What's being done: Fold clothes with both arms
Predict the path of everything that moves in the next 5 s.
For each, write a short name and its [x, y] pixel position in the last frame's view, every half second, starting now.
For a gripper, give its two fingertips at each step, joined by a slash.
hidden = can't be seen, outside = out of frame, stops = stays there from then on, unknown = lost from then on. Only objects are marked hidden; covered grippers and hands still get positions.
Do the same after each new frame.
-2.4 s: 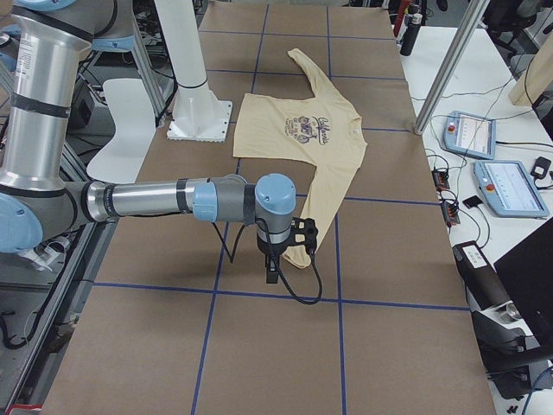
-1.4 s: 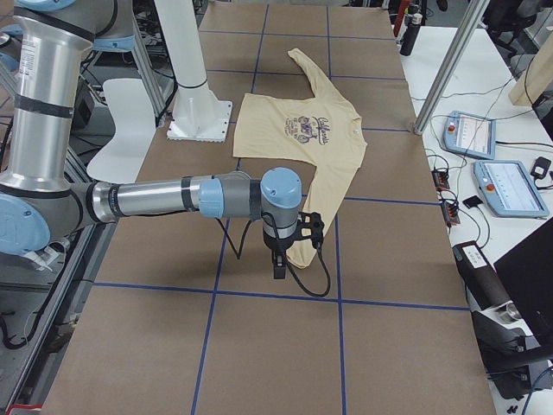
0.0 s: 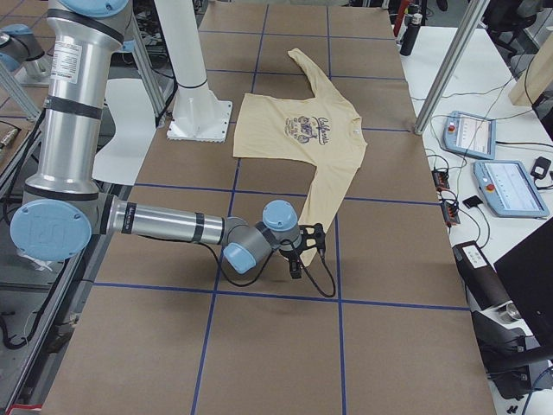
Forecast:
yellow long-sleeve shirt: [309, 138] [309, 138] [309, 138] [309, 138] [309, 138] [309, 137] [308, 134] [307, 130] [306, 125] stops
robot's right gripper: [296, 249]/[299, 273] [303, 257]/[305, 271] [305, 260]/[306, 271] [303, 260]/[305, 270] [304, 263]/[304, 264] [313, 235]/[313, 235] [335, 171]/[335, 171] [343, 112]/[343, 112] [349, 78]/[349, 78] [340, 73]/[340, 73] [343, 58]/[338, 68]

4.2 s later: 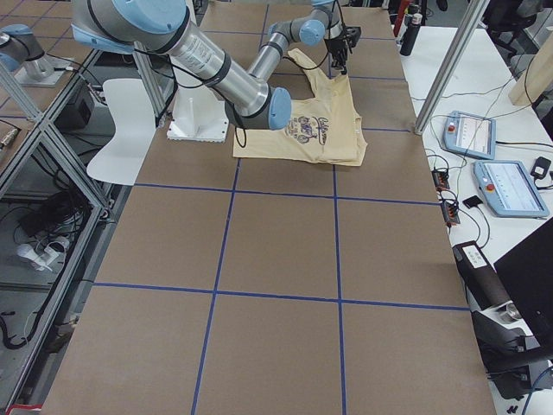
robot's left gripper: outside outside outside outside [312, 14]/[302, 21] [299, 29]/[291, 37] [296, 39]/[287, 46] [296, 46]/[290, 52] [293, 50]/[288, 55] stops
robot's right gripper: [344, 74]/[344, 74] [341, 68]/[339, 72] [345, 57]/[339, 69] [350, 75]/[344, 89] [347, 112]/[344, 128] [341, 148]/[343, 167] [335, 182]/[339, 204] [332, 188]/[337, 211] stops

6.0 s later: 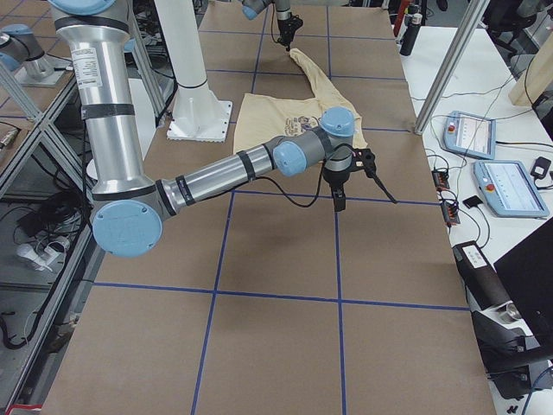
robot's left gripper: [288, 51]/[288, 51] [292, 48]/[292, 48] [311, 52]/[311, 52] [326, 59]/[326, 59] [341, 75]/[341, 76] [328, 104]/[327, 105] [327, 116]/[328, 122] [326, 109]/[324, 120] [312, 90]/[307, 99] [295, 72]/[288, 80] [270, 76]/[265, 84]
robot's right gripper: [333, 187]/[338, 210] [333, 186]/[338, 209] [333, 185]/[338, 208] [334, 185]/[339, 208] [334, 184]/[339, 207] [334, 184]/[339, 207] [334, 184]/[339, 207] [336, 174]/[338, 196] [317, 144]/[315, 165] [286, 132]/[282, 150] [263, 133]/[258, 150]

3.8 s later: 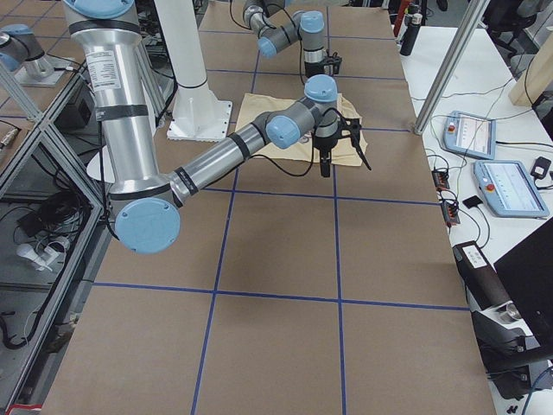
robot's left gripper: [319, 99]/[315, 109] [303, 77]/[296, 86] [280, 72]/[274, 79] [256, 83]/[253, 91] [250, 90]/[248, 95] [250, 93]/[248, 97] [248, 94]/[247, 97] stops
robot's right gripper: [327, 155]/[327, 176] [299, 135]/[295, 153] [270, 132]/[265, 149] [260, 134]/[254, 151] [259, 135]/[254, 151] [259, 134]/[253, 151] [259, 134]/[253, 151] [258, 134]/[252, 151] [254, 136]/[248, 152] [246, 143]/[240, 158] [238, 152]/[235, 159]

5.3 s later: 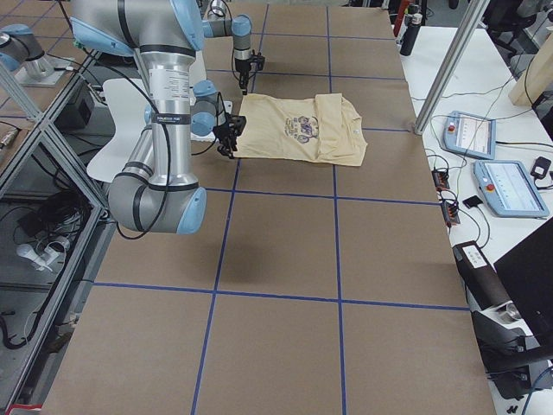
yellow long-sleeve shirt: [302, 130] [302, 130] [302, 130] [302, 130] [302, 130] [300, 126] [278, 116] [284, 119] [290, 121] [295, 121] [296, 122]
robot's left gripper: [245, 95]/[245, 95] [245, 95]/[245, 95] [245, 94]/[245, 94] [245, 94]/[245, 94] [244, 94]/[244, 94] [237, 84]/[237, 84] [220, 54]/[220, 54] [245, 67]/[245, 67] [282, 63]/[282, 63] [300, 72]/[300, 72] [309, 85]/[309, 85]
robot's right gripper: [235, 152]/[232, 159] [233, 153]/[230, 160] [235, 153]/[233, 159] [235, 154]/[234, 157] [235, 155]/[235, 156] [237, 139]/[237, 139] [219, 106]/[219, 106] [248, 110]/[248, 110] [291, 116]/[290, 116] [315, 123]/[314, 123] [323, 136]/[323, 137]

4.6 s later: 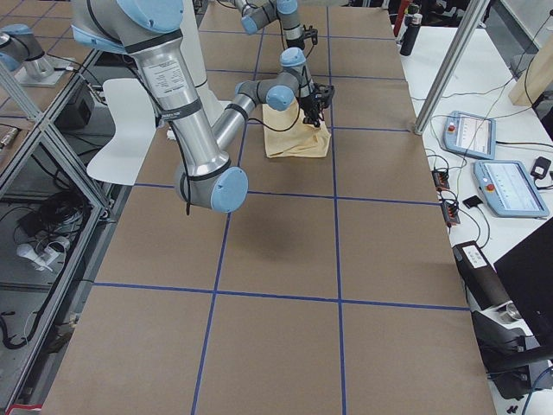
yellow long-sleeve shirt: [296, 121] [296, 122] [296, 122] [296, 123] [296, 123] [296, 123] [295, 123] [295, 122] [295, 121] [307, 115] [322, 109]
robot's left gripper: [303, 76]/[303, 76] [309, 86]/[309, 86] [310, 84]/[309, 89] [300, 79]/[296, 88] [274, 84]/[269, 92] [266, 91]/[262, 98] [265, 95]/[262, 99] [264, 97]/[264, 97] [279, 90]/[279, 91] [323, 80]/[323, 80] [361, 81]/[361, 81]
robot's right gripper: [318, 126]/[317, 127] [324, 138]/[324, 138] [329, 136]/[325, 144] [334, 137]/[327, 153] stops

